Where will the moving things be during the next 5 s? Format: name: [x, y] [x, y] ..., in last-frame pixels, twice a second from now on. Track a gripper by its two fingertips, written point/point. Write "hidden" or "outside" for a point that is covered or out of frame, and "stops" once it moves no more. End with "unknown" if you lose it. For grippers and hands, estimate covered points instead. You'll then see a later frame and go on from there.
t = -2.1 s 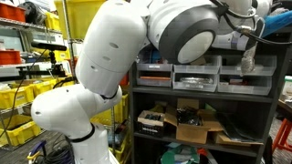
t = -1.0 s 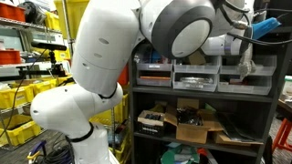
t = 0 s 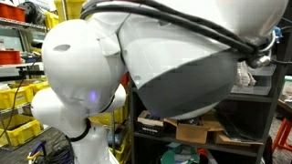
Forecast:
grey cloth: [240, 73] hidden [235, 63] [226, 60] [227, 61] [225, 64] [222, 67] [221, 67] [217, 66] [212, 66] [208, 67]
gripper: [245, 27]/[244, 28] [244, 23]/[243, 24] [247, 20]/[245, 20] [244, 26]/[243, 27] [243, 26]/[242, 26] [239, 33]/[238, 33] [237, 31]/[236, 32] [232, 32]/[231, 33] [229, 31]/[228, 32] [222, 33]/[221, 34] [216, 34]/[215, 35]

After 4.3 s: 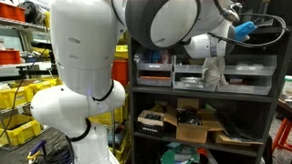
grey cloth: [214, 66] [209, 67] [204, 68] [202, 69] [195, 72] [200, 72] [236, 65] [228, 57] [228, 58] [222, 59] [214, 60]
gripper: [225, 32]/[224, 32] [218, 35]/[217, 36] [211, 33]/[210, 34] [207, 37]/[207, 38] [201, 41]/[200, 42] [216, 39]/[216, 40] [241, 30]/[240, 31] [248, 18]/[247, 19] [240, 23]/[239, 24] [233, 26]/[232, 26] [225, 26]/[224, 27]

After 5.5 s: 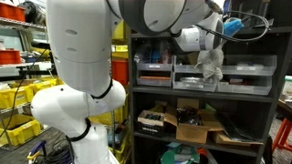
grey cloth: [211, 60] [205, 60] [204, 59] [211, 57] [230, 54] [237, 59] [234, 64] [234, 64] [232, 66] [225, 67] [215, 69]
gripper: [217, 27]/[216, 28] [211, 28]/[210, 28] [212, 28]/[211, 28] [225, 21]/[224, 21] [253, 10]/[252, 10] [255, 22]/[253, 23] [250, 29]/[249, 30] [249, 29]/[248, 29] [245, 30]/[244, 31] [237, 31]/[236, 32] [225, 34]/[225, 35]

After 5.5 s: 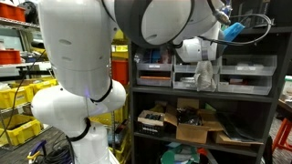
grey cloth: [205, 71] [209, 69] [217, 66] [237, 60] [227, 60] [219, 60] [211, 61] [206, 61] [206, 61] [218, 56] [230, 55]
gripper: [213, 37]/[212, 38] [212, 37]/[212, 38] [231, 28]/[231, 29] [251, 18]/[250, 18] [238, 24]/[237, 24] [227, 27]/[226, 27] [218, 27]/[218, 28] [212, 28]/[211, 29] [216, 27]/[215, 28] [233, 20]/[232, 21] [259, 7]/[258, 7]

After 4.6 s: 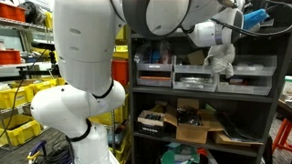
grey cloth: [221, 55] [233, 55] [245, 56] [234, 57] [234, 58] [228, 58] [218, 60] [222, 44] [226, 27] [229, 16] [229, 21]
gripper: [239, 17]/[237, 18] [262, 6]/[260, 7] [255, 17]/[254, 18] [246, 25]/[245, 25] [240, 25]/[239, 26] [230, 26]/[229, 27] [226, 27]/[225, 27] [236, 20]/[235, 21] outside outside outside

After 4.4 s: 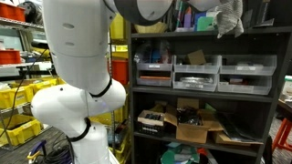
grey cloth: [229, 15] [229, 20] [229, 25] [229, 29] [230, 28] [232, 28] [233, 29] [234, 30] [237, 37] [233, 94] [223, 159]
gripper: outside outside outside outside outside [243, 2]/[242, 3] [246, 6]/[245, 7] [254, 2]/[246, 11] outside/[245, 14] outside/[246, 15] [259, 0]/[246, 18]

